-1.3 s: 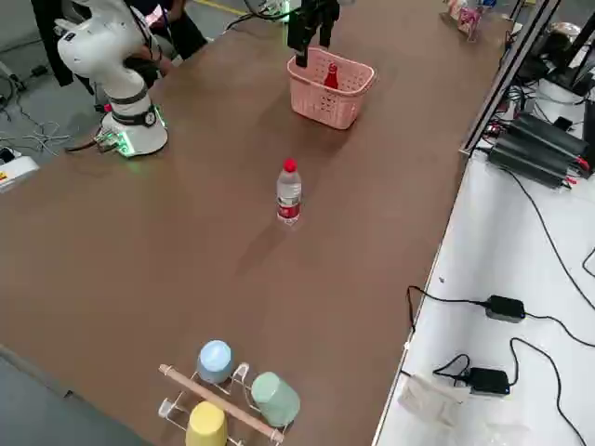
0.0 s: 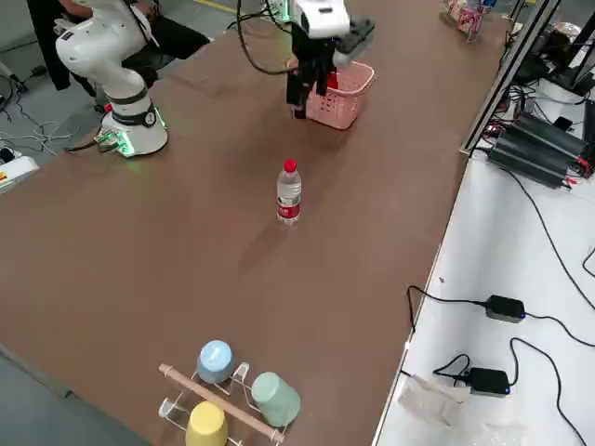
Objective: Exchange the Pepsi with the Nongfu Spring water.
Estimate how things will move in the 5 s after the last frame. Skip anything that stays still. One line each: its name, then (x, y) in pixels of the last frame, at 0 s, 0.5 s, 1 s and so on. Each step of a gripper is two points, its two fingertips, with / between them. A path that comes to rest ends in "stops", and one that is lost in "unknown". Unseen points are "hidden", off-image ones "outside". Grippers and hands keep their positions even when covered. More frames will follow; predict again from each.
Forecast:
clear water bottle with red cap: (289, 192) (289, 192) (289, 192) (289, 192) (289, 192) (289, 192) (291, 187) (294, 181) (302, 149) (315, 101) (327, 53)
small red cola bottle: (330, 88) (330, 88) (330, 88) (330, 88) (330, 89) (331, 89) (349, 60) (371, 25) (385, 15) (393, 24) (400, 32)
left gripper: (299, 117)/(321, 95) (293, 138)/(311, 117) (286, 160)/(302, 139) (280, 181)/(292, 162) (280, 181)/(291, 163) (281, 180)/(290, 165) (284, 175)/(293, 160) (288, 167)/(296, 153) (297, 134)/(305, 121) (311, 82)/(318, 71) (325, 31)/(331, 21)
right gripper: outside outside outside (328, 73)/(337, 66) (329, 74)/(336, 67) (331, 74)/(336, 69) outside outside outside outside (411, 17)/(416, 12)

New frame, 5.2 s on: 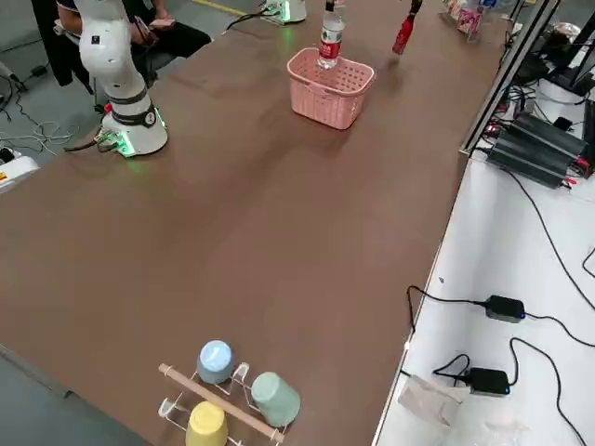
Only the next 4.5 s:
clear water bottle with red cap: (332, 33) (333, 56) (331, 72) (330, 79) (330, 80) (328, 80) stops
left gripper: (330, 10)/(337, 1) (331, 38)/(337, 27) (330, 56)/(336, 45) (328, 64)/(335, 52) (328, 66)/(335, 51) (335, 71)/(343, 55) (344, 78)/(354, 59) (353, 85)/(365, 64) (324, 76)/(342, 56) (301, 70)/(324, 49)

